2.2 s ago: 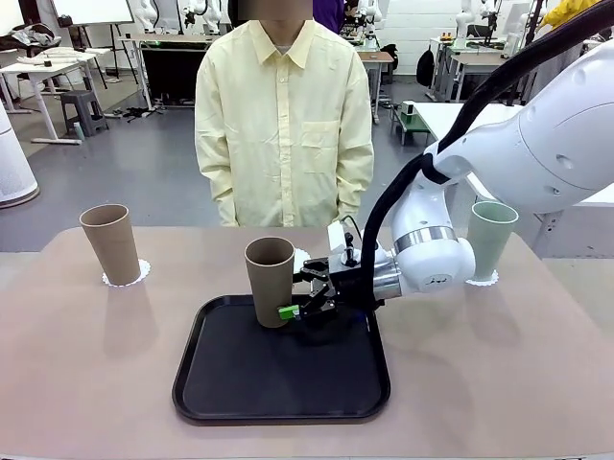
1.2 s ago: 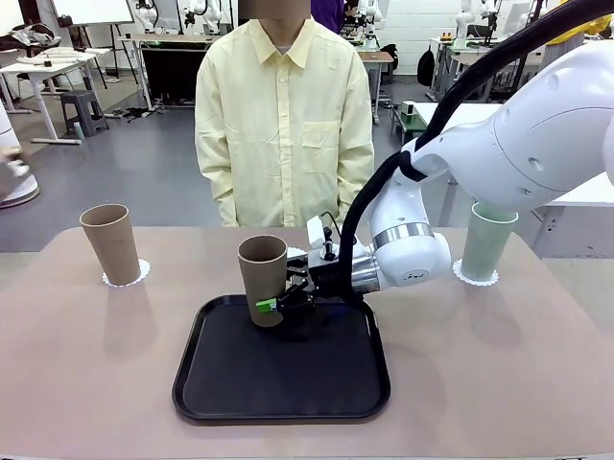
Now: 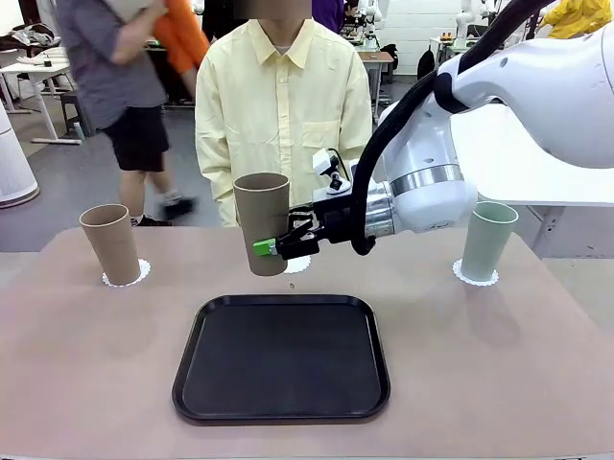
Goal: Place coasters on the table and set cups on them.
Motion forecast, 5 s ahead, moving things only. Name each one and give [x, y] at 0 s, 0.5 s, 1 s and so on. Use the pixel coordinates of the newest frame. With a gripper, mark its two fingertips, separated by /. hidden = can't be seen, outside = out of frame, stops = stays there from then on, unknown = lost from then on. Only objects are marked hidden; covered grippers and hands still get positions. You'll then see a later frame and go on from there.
brown cup: [263, 222] [266, 219] [274, 207] [278, 196] [279, 194] [287, 207] [284, 221] [288, 220] [287, 224] [287, 228] [289, 230]
robot's right gripper: [262, 229]/[255, 249] [261, 229]/[254, 249] [276, 218]/[270, 236] [283, 198]/[274, 212] [281, 201]/[274, 217] [285, 212]/[284, 229] [282, 226]/[281, 242] [285, 225]/[285, 241] [285, 228]/[286, 244] [284, 232]/[285, 247] [286, 233]/[287, 249]

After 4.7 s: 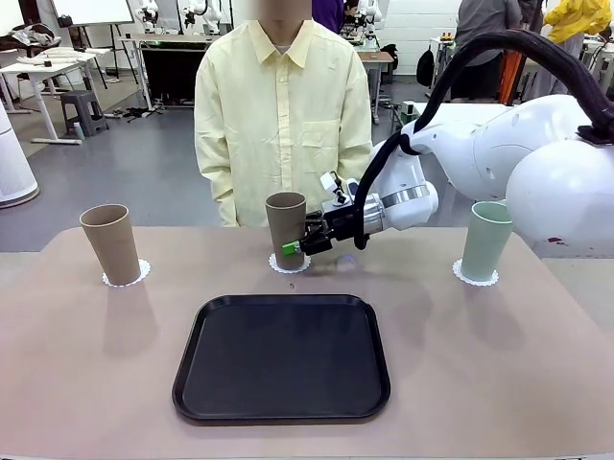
robot's right gripper: [285, 233]/[286, 248] [288, 234]/[289, 251] [299, 235]/[299, 251] [314, 237]/[311, 254] [352, 220]/[342, 239] [406, 217]/[387, 241] [415, 221]/[383, 241] [414, 217]/[382, 237] [414, 217]/[381, 237] [462, 221]/[424, 227] [548, 245]/[519, 226]

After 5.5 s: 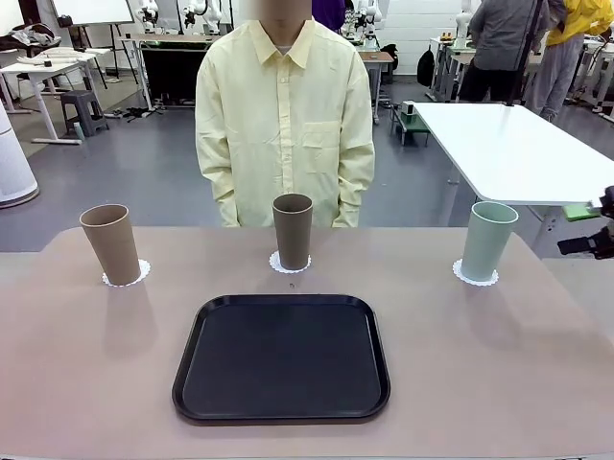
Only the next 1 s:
robot's right gripper: [559, 248]/[562, 216] [584, 272]/[597, 239] [579, 272]/[591, 239]

